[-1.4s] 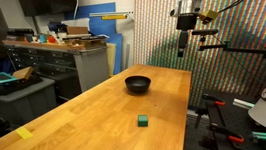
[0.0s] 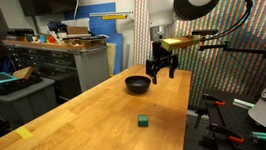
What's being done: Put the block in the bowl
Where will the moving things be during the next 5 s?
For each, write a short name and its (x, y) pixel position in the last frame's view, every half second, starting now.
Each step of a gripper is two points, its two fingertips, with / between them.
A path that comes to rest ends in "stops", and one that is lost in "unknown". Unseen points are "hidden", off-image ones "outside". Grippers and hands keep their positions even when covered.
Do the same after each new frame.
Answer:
green block: (143, 121) (143, 121) (143, 121) (143, 121) (141, 119) (139, 117) (136, 110) (137, 92) (141, 80) (139, 81) (138, 83)
gripper: (171, 77)/(156, 83) (158, 94)/(139, 99) (150, 106)/(131, 110) (152, 115)/(133, 118) (149, 120)/(133, 121) (143, 121)/(134, 121) (141, 111)/(132, 111) (141, 90)/(133, 90) (145, 78)/(137, 78) (143, 76)/(137, 76) (141, 83)/(135, 83)

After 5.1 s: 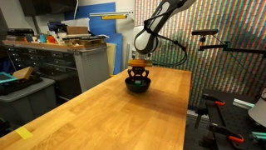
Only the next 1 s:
gripper: (141, 84)/(135, 84) (141, 84)/(132, 84) (140, 72)/(128, 72)

